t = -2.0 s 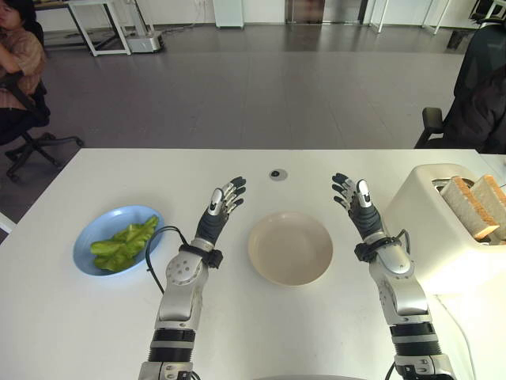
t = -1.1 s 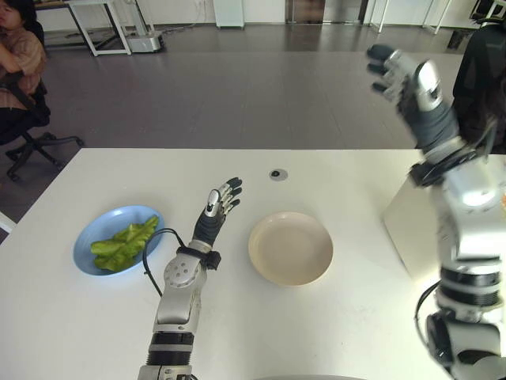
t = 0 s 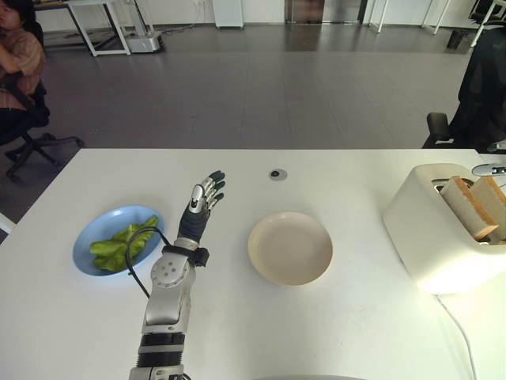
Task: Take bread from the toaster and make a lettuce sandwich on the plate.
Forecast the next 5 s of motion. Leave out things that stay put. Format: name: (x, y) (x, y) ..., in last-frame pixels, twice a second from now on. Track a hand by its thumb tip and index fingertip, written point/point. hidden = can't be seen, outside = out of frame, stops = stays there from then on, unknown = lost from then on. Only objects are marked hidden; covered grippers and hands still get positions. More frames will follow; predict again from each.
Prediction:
white bread slice: (493, 211) (497, 210) (498, 207) (461, 161) (371, 155) (302, 239) (298, 263) stops
green lettuce leaf: (124, 245) (124, 245) (124, 245) (124, 245) (124, 245) (124, 245) (124, 245) (124, 245) (129, 239) (131, 212) (214, 203)
beige plate: (290, 249) (290, 249) (290, 249) (290, 249) (290, 249) (293, 253) (297, 263) stops
left robot hand: (198, 186)/(219, 172) (197, 186)/(217, 171) (195, 186)/(215, 171) (196, 187)/(215, 174) (188, 179)/(204, 163) (173, 174)/(169, 145) (170, 198)/(137, 154) (144, 240)/(116, 206) (128, 248)/(120, 229) (111, 217)/(113, 199) (192, 203)/(198, 186)
right robot hand: (473, 170)/(488, 149) (489, 179)/(493, 163) (499, 187)/(495, 172) (460, 146)/(458, 119) (369, 133)/(363, 111) (295, 214)/(290, 204) (286, 218)/(281, 214) (291, 176)/(282, 173) (295, 160)/(285, 157) (297, 160)/(287, 157) (307, 147)/(297, 146)

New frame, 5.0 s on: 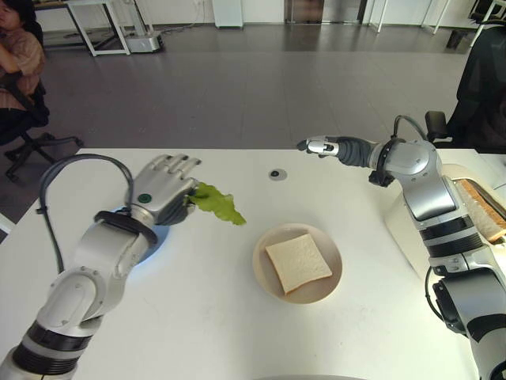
white bread slice: (298, 263) (299, 263) (294, 261) (288, 258) (282, 255) (281, 255) (285, 258) stops
white bread slice: (476, 217) (476, 217) (476, 217) (476, 217) (476, 217) (476, 217) (476, 217) (476, 217) (476, 217) (470, 205) (428, 151)
green lettuce leaf: (214, 203) (304, 243) (313, 261) (300, 254) (286, 247) (282, 245) (283, 248) stops
beige plate: (297, 264) (297, 264) (293, 262) (287, 259) (280, 255) (279, 256) (281, 258) stops
left robot hand: (192, 203)/(198, 186) (284, 240)/(291, 226) (295, 254)/(303, 237) (282, 248)/(289, 231) (270, 241)/(276, 225) (255, 232)/(255, 210) (240, 221)/(230, 189) (225, 214)/(209, 174) (219, 216)/(201, 178) (218, 217)/(199, 179) (222, 219)/(204, 182)
right robot hand: (307, 147)/(297, 146) (311, 139)/(302, 139) (308, 138)/(298, 136) (306, 139)/(297, 137) (305, 140)/(295, 138) (332, 138)/(329, 130) (379, 134)/(385, 115) (432, 154)/(449, 125) (458, 189)/(473, 160) (476, 200)/(470, 170) (441, 133)/(434, 110)

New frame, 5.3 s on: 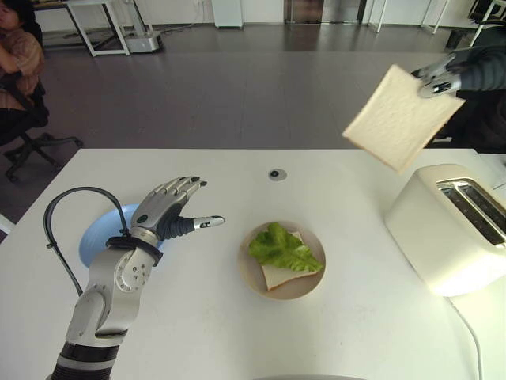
white bread slice: (288, 260) (288, 260) (283, 251) (281, 248) (279, 246) (276, 244) (272, 242) (269, 240) (274, 222) (272, 199) (273, 200)
white bread slice: (403, 118) (299, 226) (286, 249) (283, 246) (280, 244) (276, 243) (272, 241) (268, 239) (273, 221) (272, 198) (270, 199)
green lettuce leaf: (285, 250) (285, 250) (283, 246) (281, 243) (278, 240) (275, 237) (271, 235) (268, 232) (273, 216) (270, 192) (270, 194)
beige plate: (282, 260) (282, 260) (281, 253) (279, 251) (277, 248) (274, 246) (271, 244) (268, 243) (273, 224) (271, 199) (270, 202)
left robot hand: (224, 220)/(206, 183) (234, 218)/(218, 179) (239, 218)/(224, 179) (267, 248)/(259, 209) (296, 277)/(293, 239) (293, 289)/(293, 260) (282, 297)/(283, 279) (271, 306)/(274, 297) (267, 269)/(270, 263) (276, 216)/(280, 213) (270, 192)/(278, 192)
right robot hand: (420, 93)/(412, 74) (310, 203)/(303, 192) (297, 230)/(294, 220) (298, 190)/(288, 193) (299, 150)/(283, 166) (298, 185)/(283, 197) (295, 239)/(284, 242) (292, 292)/(286, 288) (280, 265)/(275, 259) (286, 222)/(283, 216) (285, 171)/(279, 168)

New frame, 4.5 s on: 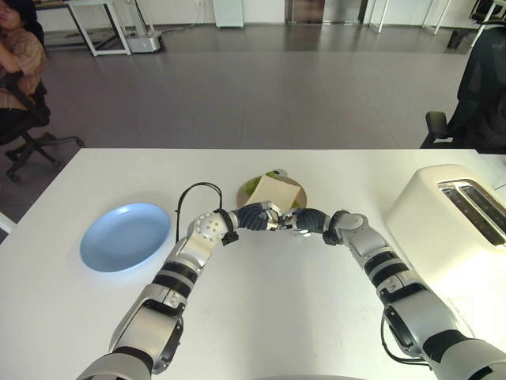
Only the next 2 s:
left robot hand: (276, 216)/(280, 213) (270, 192)/(278, 192) (245, 202)/(255, 194) (221, 213)/(232, 196) (206, 219)/(218, 197)
right robot hand: (286, 222)/(283, 216) (285, 171)/(279, 168) (305, 182)/(291, 175) (324, 193)/(303, 182) (335, 199)/(310, 186)

